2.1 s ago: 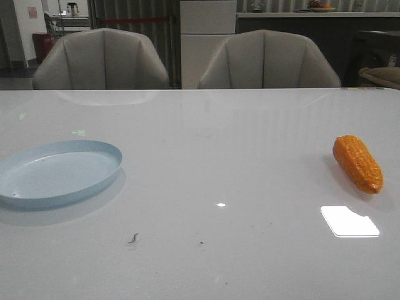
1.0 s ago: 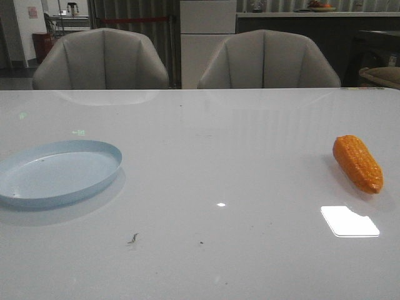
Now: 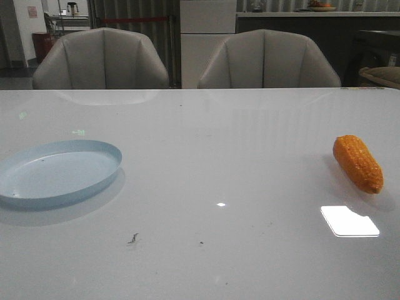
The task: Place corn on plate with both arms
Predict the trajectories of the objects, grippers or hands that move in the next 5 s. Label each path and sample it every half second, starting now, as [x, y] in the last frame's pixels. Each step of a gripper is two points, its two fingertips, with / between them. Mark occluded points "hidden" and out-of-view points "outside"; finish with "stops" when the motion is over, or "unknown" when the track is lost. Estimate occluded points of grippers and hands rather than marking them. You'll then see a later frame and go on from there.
light blue plate: [57, 173] [57, 173] [57, 173] [57, 173] [60, 171] [76, 154] [138, 118] [187, 156] [208, 173] stops
robot's left gripper: outside outside outside outside outside/[16, 181] [16, 152]/[24, 151] [101, 90]/[108, 89] [152, 143]/[159, 142] [143, 138]/[166, 138] outside outside
robot's right gripper: outside outside outside outside outside outside outside outside outside outside [356, 97]/outside

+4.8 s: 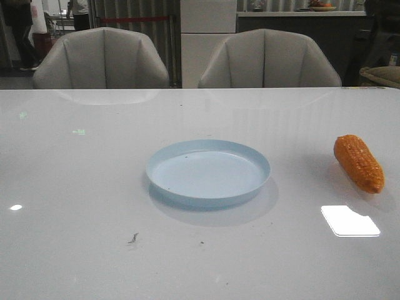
orange corn cob: [358, 164] [366, 165] [370, 164] [302, 105] [218, 125] [215, 156] [216, 165] stops
robot's right gripper: [376, 62]/outside [345, 154]/[390, 160] [347, 173]/[380, 177] [280, 111]/[306, 110] [194, 132]/[221, 128] [189, 177]/[221, 171] [186, 112]/[220, 111] outside outside outside outside

